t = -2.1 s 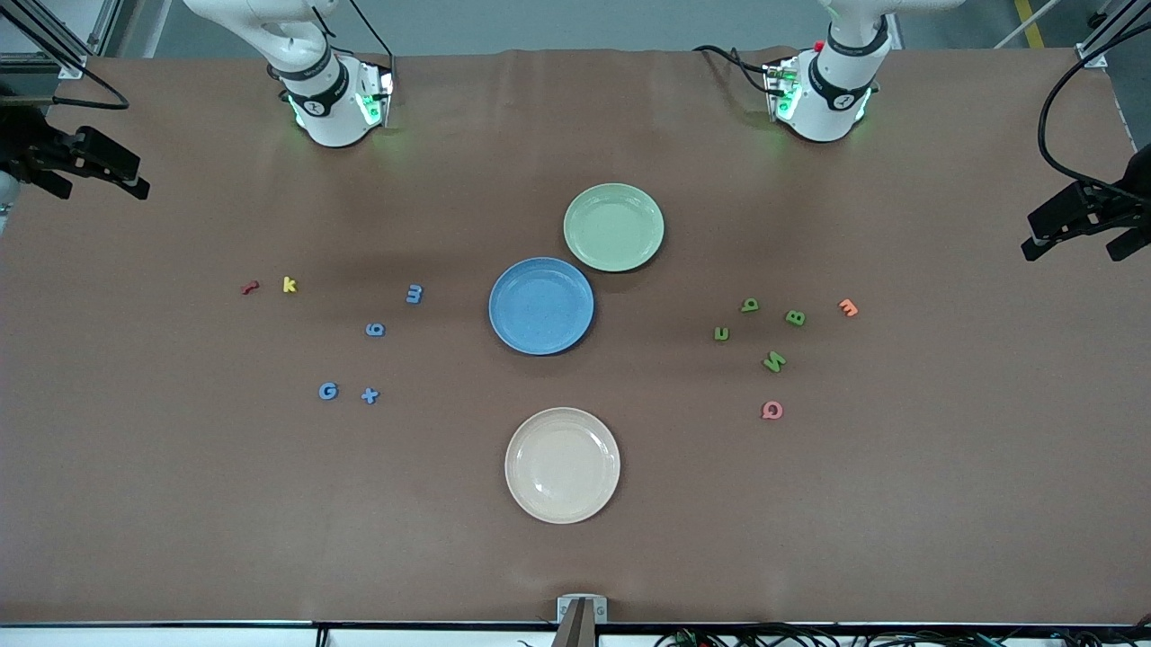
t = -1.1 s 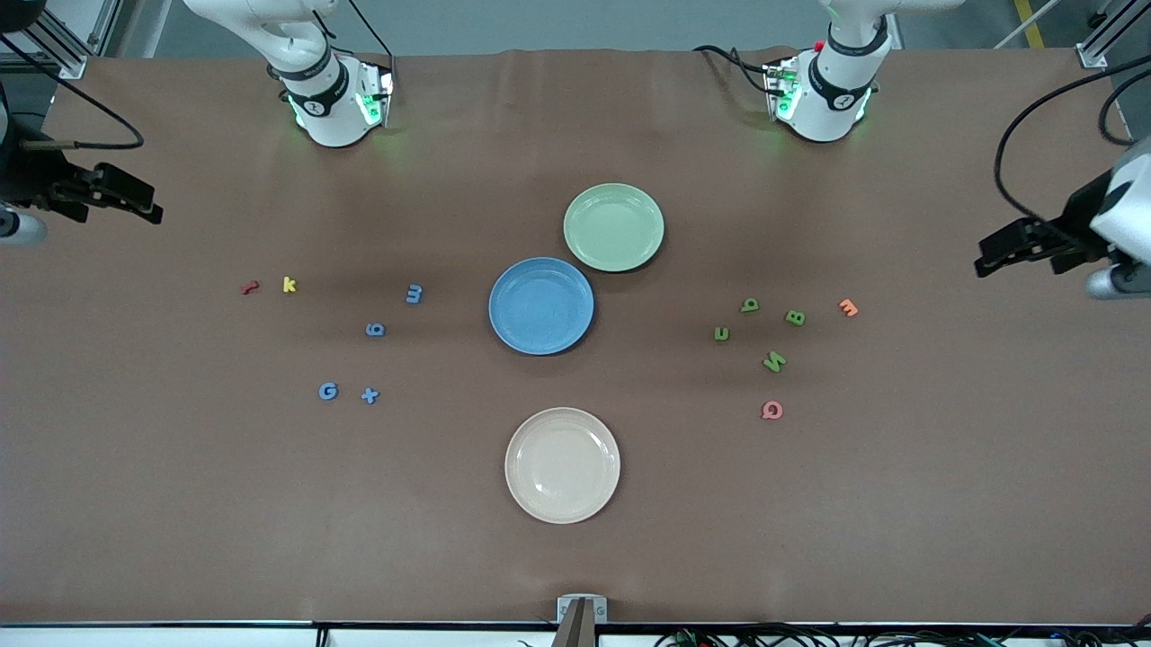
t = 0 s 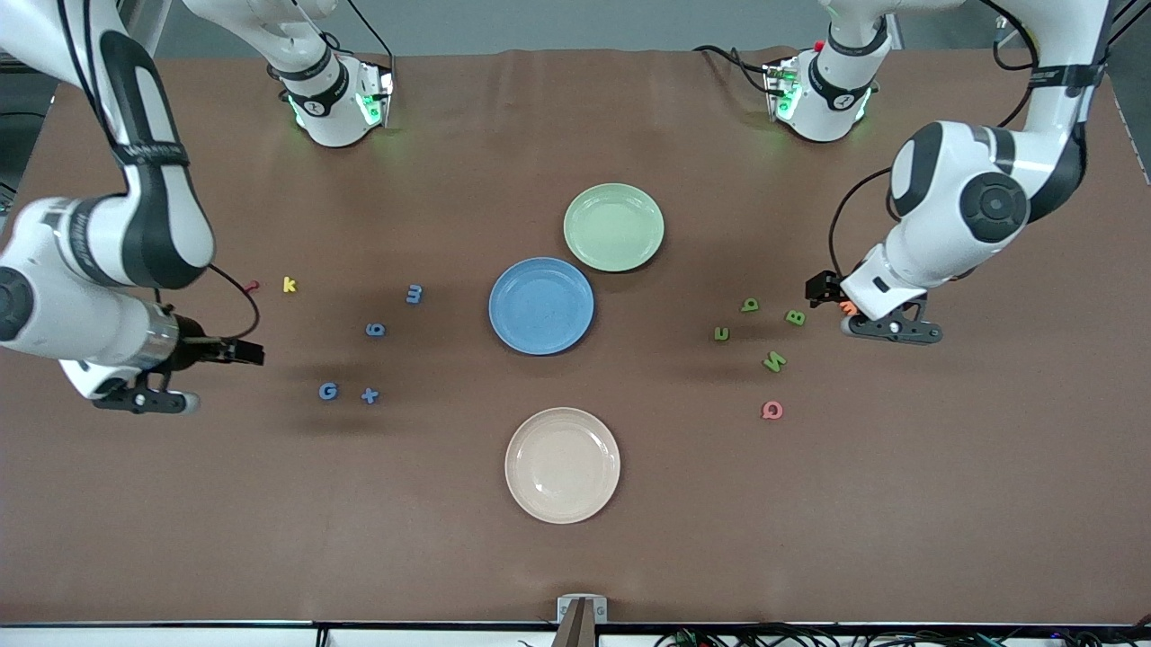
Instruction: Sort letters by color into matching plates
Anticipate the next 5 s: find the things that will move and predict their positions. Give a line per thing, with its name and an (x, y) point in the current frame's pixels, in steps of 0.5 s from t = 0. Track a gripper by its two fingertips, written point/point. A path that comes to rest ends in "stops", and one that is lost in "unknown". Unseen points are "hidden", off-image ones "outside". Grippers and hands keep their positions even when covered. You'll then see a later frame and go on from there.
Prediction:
robot's left gripper: (813, 304)/(867, 310) (793, 298)/(843, 306) (779, 311)/(824, 320) (780, 315)/(814, 323) (783, 316)/(812, 323) (787, 317)/(807, 322) (790, 317)/(808, 320) (755, 287)/(774, 290) (669, 258)/(687, 258) (614, 231)/(631, 231) (608, 219)/(625, 219)
robot's right gripper: (209, 358)/(262, 361) (265, 388)/(301, 390) (299, 400)/(332, 402) (307, 395)/(339, 398) (311, 390)/(341, 393) (319, 391)/(336, 393) (372, 366)/(389, 371) (495, 314)/(510, 322) (550, 292)/(563, 300) (558, 308)/(572, 317) (533, 307)/(570, 331)

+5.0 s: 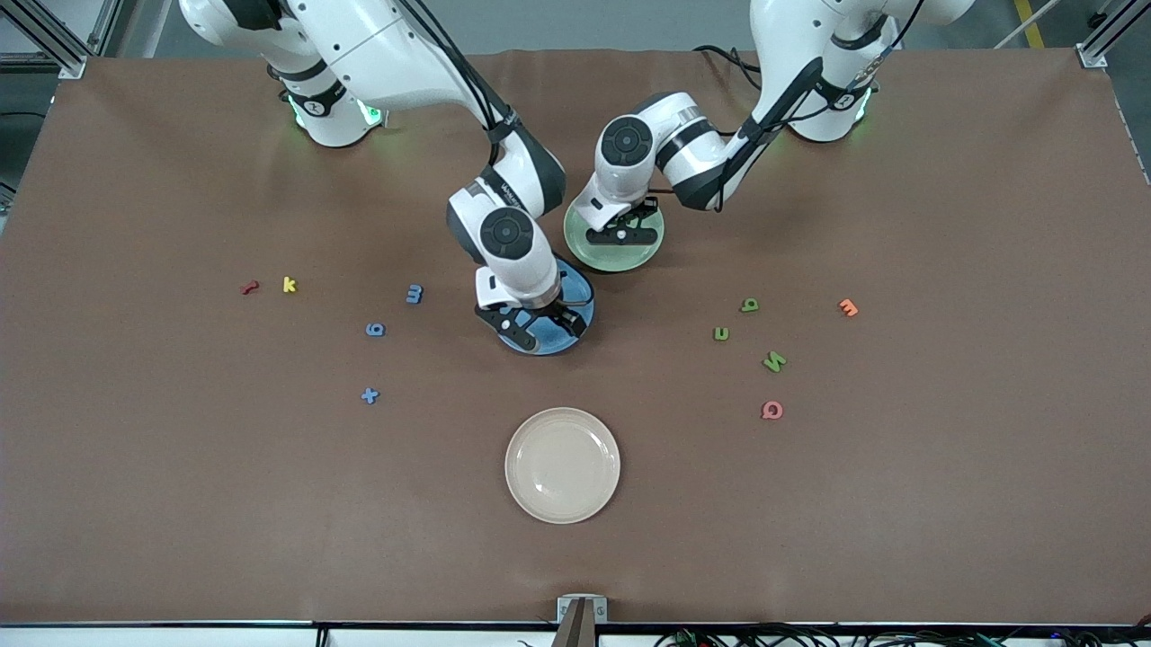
robot's left gripper: (609, 220)/(626, 220) (601, 216)/(631, 217) (610, 241)/(655, 241) (664, 279)/(711, 278) (724, 316)/(771, 314) (753, 342)/(801, 340) (755, 363)/(802, 361) (757, 365)/(790, 364) (764, 369)/(786, 368) (760, 368)/(782, 367) (701, 322)/(723, 320)
robot's right gripper: (536, 306)/(573, 330) (448, 346)/(491, 366) (346, 384)/(390, 399) (338, 393)/(367, 402) (351, 392)/(380, 401) (356, 393)/(381, 400) (360, 394)/(377, 398) (363, 391)/(375, 395) (419, 362)/(430, 368) (506, 317)/(516, 324) (525, 307)/(541, 318)

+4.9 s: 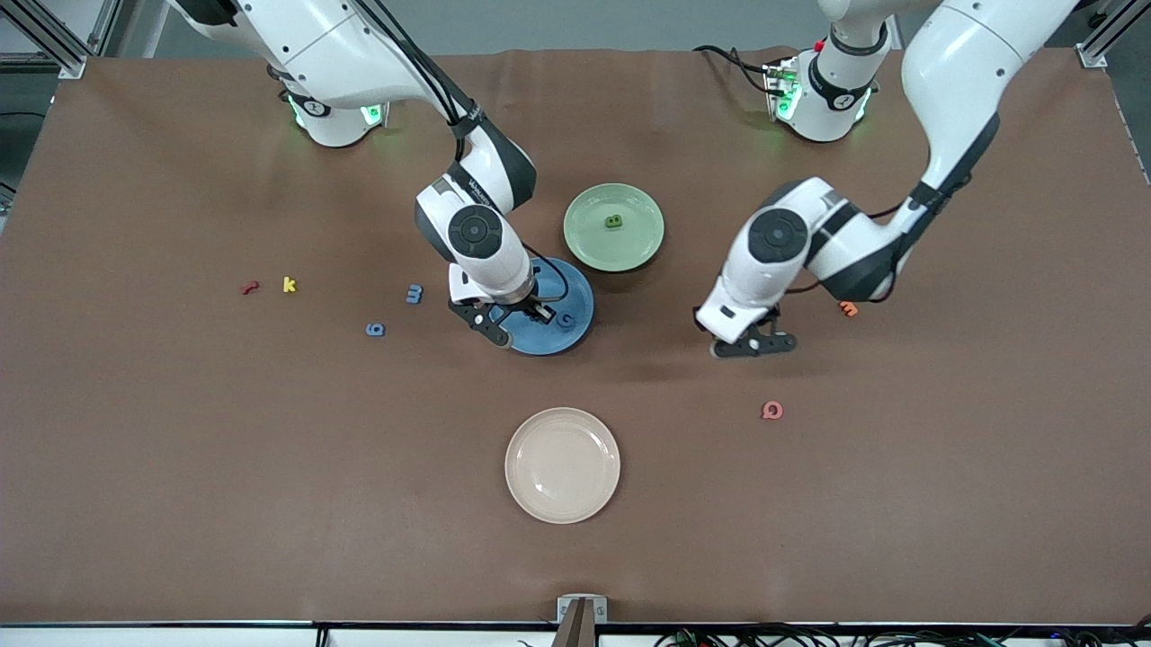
robot's left gripper: (715, 332)/(738, 330) (665, 279)/(687, 276) (628, 238)/(649, 237) (630, 221)/(651, 220) (623, 220)/(655, 219) (630, 242)/(675, 239) (670, 281)/(716, 275) (728, 312)/(774, 304) (735, 318)/(780, 311) (730, 310)/(771, 306) (737, 311)/(768, 308)
robot's right gripper: (527, 308)/(539, 316) (514, 300)/(548, 325) (477, 314)/(517, 337) (378, 336)/(425, 352) (330, 343)/(377, 351) (329, 349)/(374, 355) (338, 343)/(381, 347) (356, 333)/(398, 335) (358, 330)/(400, 333) (366, 333)/(393, 335) (370, 334)/(387, 335)

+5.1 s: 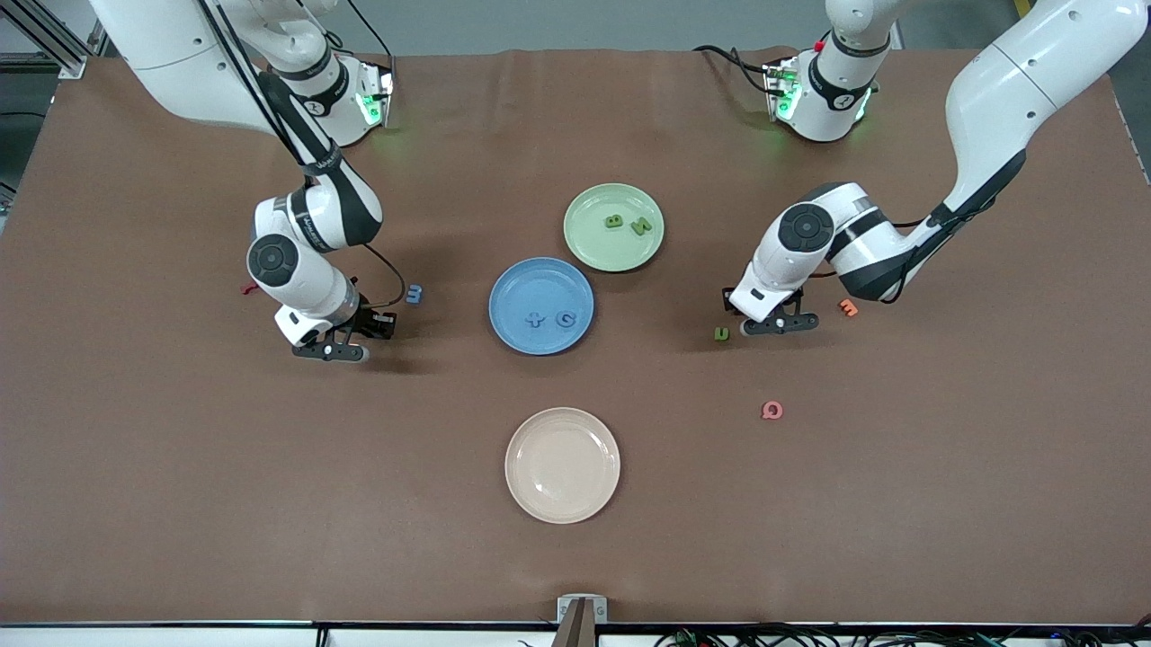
robot's left gripper: (738, 311)/(767, 308) (741, 311)/(758, 309) (736, 311)/(754, 309) (679, 276)/(697, 274) (617, 225)/(635, 224) (600, 216)/(617, 214) (586, 218)/(602, 216) (574, 218)/(600, 214) (587, 251)/(630, 240) (639, 302)/(684, 291) (669, 319)/(715, 308)
robot's right gripper: (370, 334)/(387, 335) (369, 327)/(386, 329) (430, 318)/(448, 323) (510, 297)/(527, 305) (519, 293)/(537, 303) (499, 286)/(540, 306) (435, 295)/(480, 311) (397, 302)/(441, 307) (386, 300)/(430, 301) stops

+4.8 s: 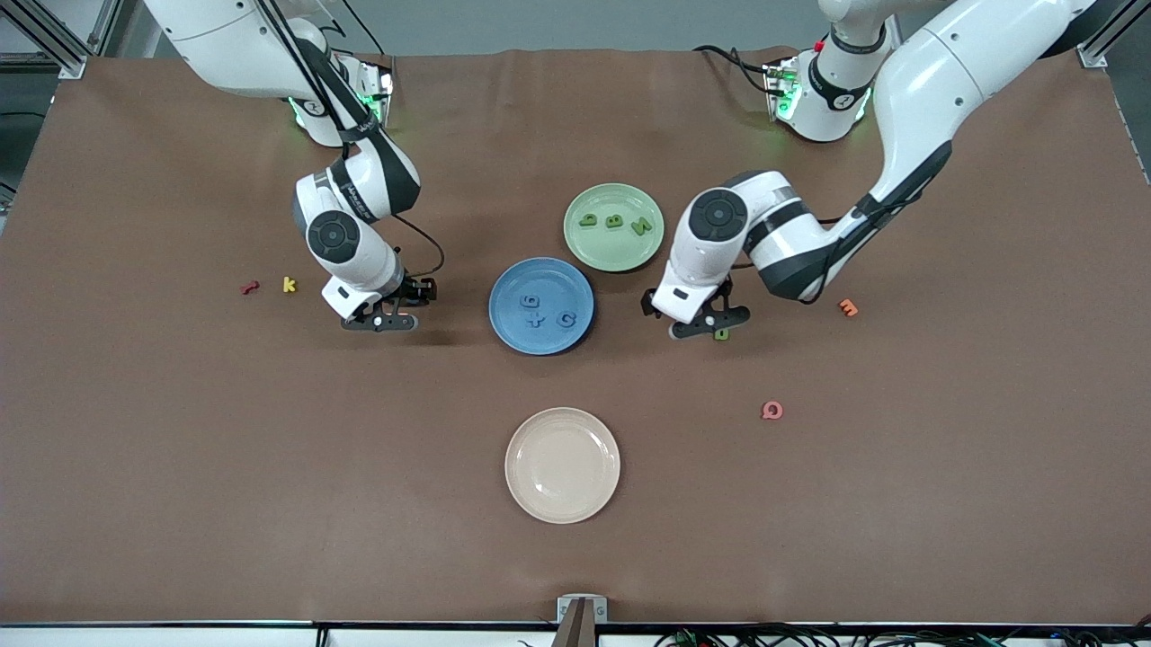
robot's left gripper: (658, 314)/(704, 302) (680, 320)/(725, 313) (698, 324)/(744, 322) (705, 333)/(748, 332) (706, 336)/(736, 336) (712, 341)/(726, 340) (701, 334)/(714, 333) (654, 280)/(667, 279) (622, 255)/(635, 254) (622, 261)/(634, 259) (617, 248)/(630, 247)
robot's right gripper: (393, 300)/(426, 300) (393, 295)/(424, 294) (395, 293)/(423, 293) (400, 294)/(423, 294) (408, 294)/(420, 295) (469, 269)/(482, 272) (542, 218)/(554, 221) (597, 198)/(608, 202) (590, 216)/(602, 220) (570, 223)/(583, 226) (522, 266)/(535, 269)

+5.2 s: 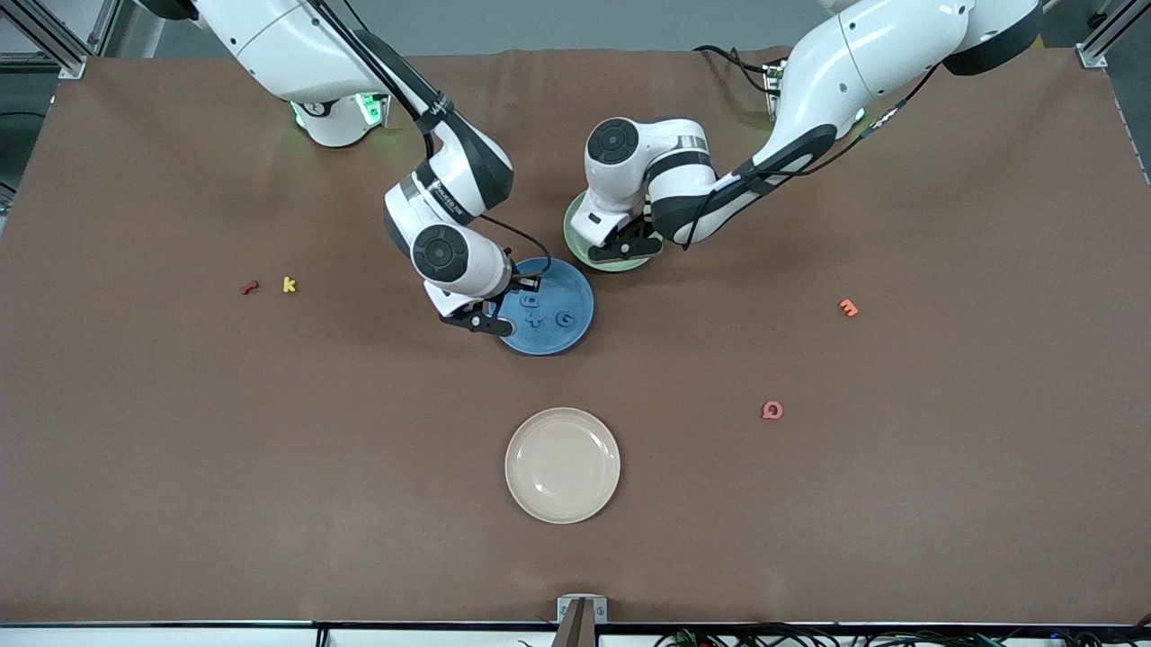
robot's left gripper: (616, 247)/(629, 245) (599, 250)/(642, 244) (608, 288)/(656, 279) (632, 307)/(681, 298) (699, 322)/(749, 316) (796, 331)/(847, 329) (904, 321)/(956, 319) (1011, 322)/(1071, 315) (1077, 302)/(1149, 294) (1092, 285)/outside (1064, 281)/(1143, 275)
robot's right gripper: (510, 280)/(523, 283) (522, 301)/(534, 304) (542, 299)/(554, 302) (541, 286)/(573, 294) (490, 297)/(537, 307) (385, 321)/(439, 328) (291, 318)/(351, 323) (204, 312)/(268, 313) (144, 280)/(214, 281) (109, 266)/(178, 265) (99, 256)/(170, 256)

